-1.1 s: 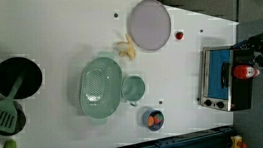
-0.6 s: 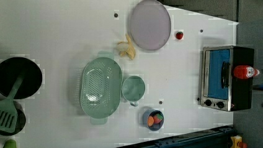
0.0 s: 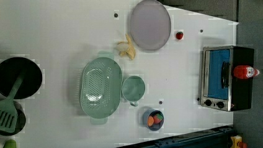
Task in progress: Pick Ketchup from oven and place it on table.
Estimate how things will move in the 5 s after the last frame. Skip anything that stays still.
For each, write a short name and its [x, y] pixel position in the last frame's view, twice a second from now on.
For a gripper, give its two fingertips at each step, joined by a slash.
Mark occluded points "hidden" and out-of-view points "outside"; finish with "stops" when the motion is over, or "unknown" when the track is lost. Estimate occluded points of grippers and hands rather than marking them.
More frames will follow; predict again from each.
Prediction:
red ketchup bottle: [245, 72] [245, 72] [245, 72] [245, 72] [247, 73] [252, 73] [258, 68] [261, 62] [241, 55] [201, 63] [183, 71]
black robot gripper: outside outside outside [248, 63]/[247, 81] [242, 65]/[241, 82] [250, 65]/[250, 80] [254, 62]/[254, 77] outside [232, 53]/[236, 57] [190, 68]/[196, 70] [174, 74]/[181, 77]

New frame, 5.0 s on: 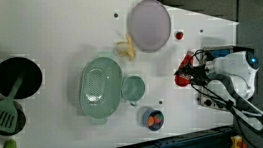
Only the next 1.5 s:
red ketchup bottle: [185, 71] [173, 75] stops
black robot gripper: [174, 74]/[181, 77] [173, 71]/[183, 83] [188, 66]/[199, 79] [222, 46]/[230, 64]

